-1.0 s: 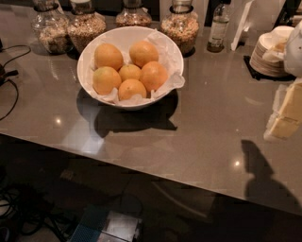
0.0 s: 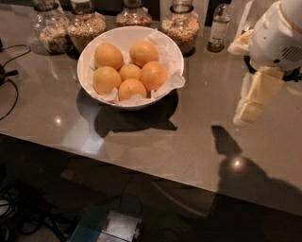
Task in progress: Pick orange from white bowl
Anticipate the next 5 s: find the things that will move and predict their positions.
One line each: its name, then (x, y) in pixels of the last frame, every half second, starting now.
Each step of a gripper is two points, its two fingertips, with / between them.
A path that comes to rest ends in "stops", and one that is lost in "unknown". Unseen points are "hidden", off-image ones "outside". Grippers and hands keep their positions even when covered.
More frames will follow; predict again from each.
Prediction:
robot gripper: (239, 122)/(230, 50) (208, 103)/(197, 38) (183, 82)/(171, 20) (163, 70)/(152, 9) (159, 71)/(151, 11) (152, 72)/(150, 16) (145, 71)/(146, 25) (149, 77)/(151, 33) (152, 82)/(156, 41) (152, 81)/(156, 46) (153, 84)/(158, 50)

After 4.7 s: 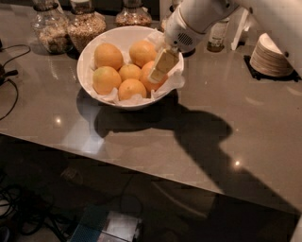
orange: (154, 76) (154, 76) (154, 76) (153, 75) (153, 75) (152, 75) (151, 76) (152, 72) (158, 53) (166, 40) (175, 47)
robot gripper: (152, 81)/(157, 47) (153, 85)/(158, 51) (152, 89)/(158, 56) (150, 92)/(156, 58) (150, 93)/(155, 59) (149, 93)/(154, 59) (149, 92)/(154, 60) (149, 88)/(157, 55) (155, 70)/(163, 34) (165, 58)/(169, 21) (174, 68)/(174, 24)

